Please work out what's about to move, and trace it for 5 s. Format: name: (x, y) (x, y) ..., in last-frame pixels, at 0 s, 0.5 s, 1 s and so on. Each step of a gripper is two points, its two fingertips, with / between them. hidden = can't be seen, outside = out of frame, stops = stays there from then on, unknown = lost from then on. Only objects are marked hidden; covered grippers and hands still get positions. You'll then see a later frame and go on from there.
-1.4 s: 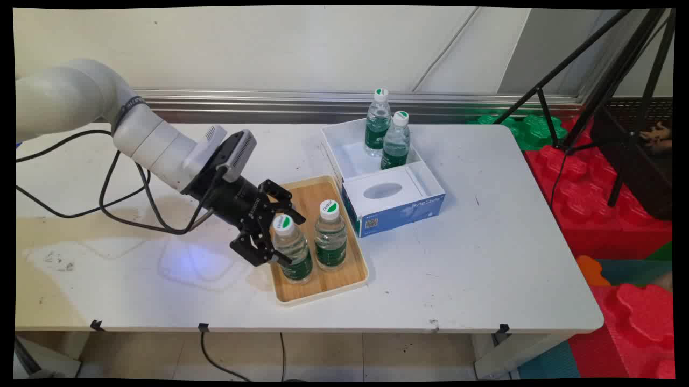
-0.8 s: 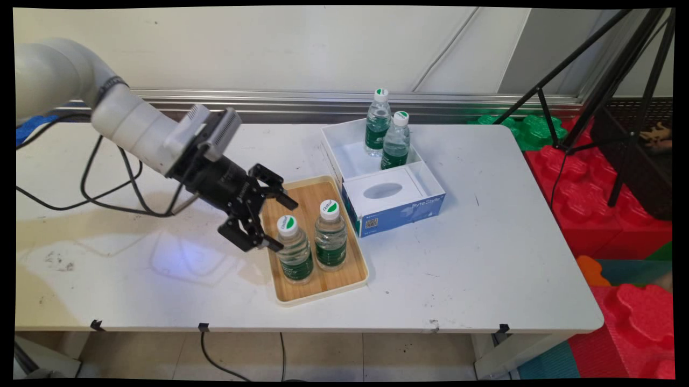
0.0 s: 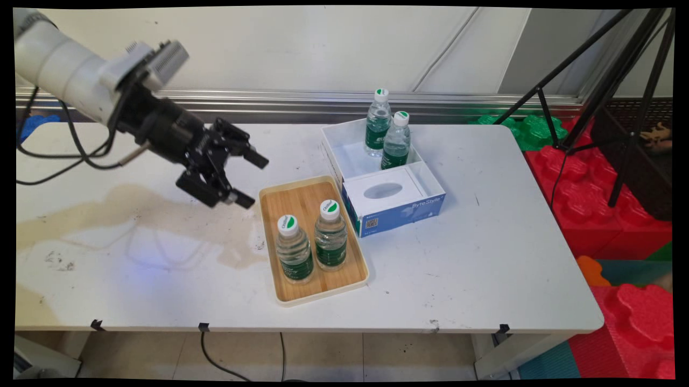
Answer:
water bottle with green label: (396, 145) (396, 145) (396, 145) (396, 145) (396, 145) (396, 145) (396, 145) (397, 144) (398, 142) (399, 135) (392, 123)
black robot gripper: (252, 203)/(266, 163) (265, 157)/(272, 121) (297, 130)/(298, 96) (334, 122)/(330, 92) (362, 141)/(355, 113) (382, 155)/(375, 128) (396, 159)/(389, 134) (405, 157)/(397, 134) (410, 153)/(402, 134) (411, 145)/(403, 126) (405, 132)/(397, 112)

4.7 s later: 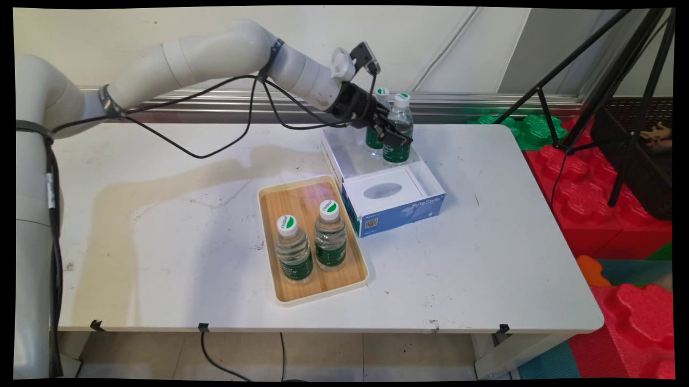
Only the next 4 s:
water bottle with green label: (398, 132) (388, 118) (365, 104) (340, 92) (309, 108) (296, 141) (298, 169) (314, 182) (318, 190)
black robot gripper: (410, 142)/(403, 123) (402, 127)/(395, 107) (379, 114)/(372, 94) (354, 103)/(349, 82) (319, 118)/(318, 96) (306, 152)/(309, 129) (308, 181)/(312, 157) (323, 194)/(327, 171) (324, 206)/(332, 175)

